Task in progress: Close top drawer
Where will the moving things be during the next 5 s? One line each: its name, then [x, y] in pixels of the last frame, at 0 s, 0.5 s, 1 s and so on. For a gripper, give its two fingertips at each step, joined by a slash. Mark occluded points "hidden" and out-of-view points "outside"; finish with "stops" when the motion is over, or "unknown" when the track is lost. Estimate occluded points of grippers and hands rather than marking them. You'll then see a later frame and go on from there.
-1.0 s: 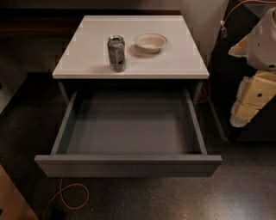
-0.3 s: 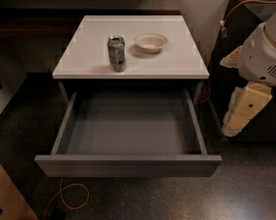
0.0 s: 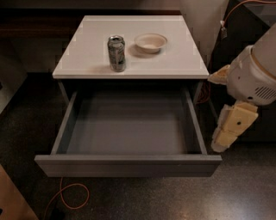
gray drawer: [129, 130] [129, 130] [129, 130] [129, 130] [129, 130] [129, 130] [129, 128] [129, 125] [129, 120] [130, 115] [130, 109]
robot gripper: [208, 79]/[216, 150] [187, 110]/[196, 170] [169, 144]/[174, 175] [159, 169]/[161, 176] [149, 181]/[151, 186] [146, 185]/[148, 189] [148, 179]/[149, 182] [149, 169]/[151, 173] [149, 160]/[151, 164] [149, 150]/[151, 153] [149, 141]/[151, 144]

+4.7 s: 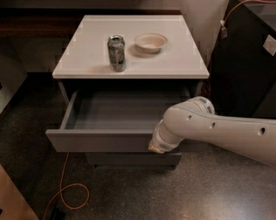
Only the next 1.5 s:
gray drawer: [130, 113] [130, 107] [131, 102] [131, 95]
robot gripper: [149, 147]/[151, 150] [150, 139]/[151, 141] [150, 131]/[152, 134] [150, 122]/[151, 124]

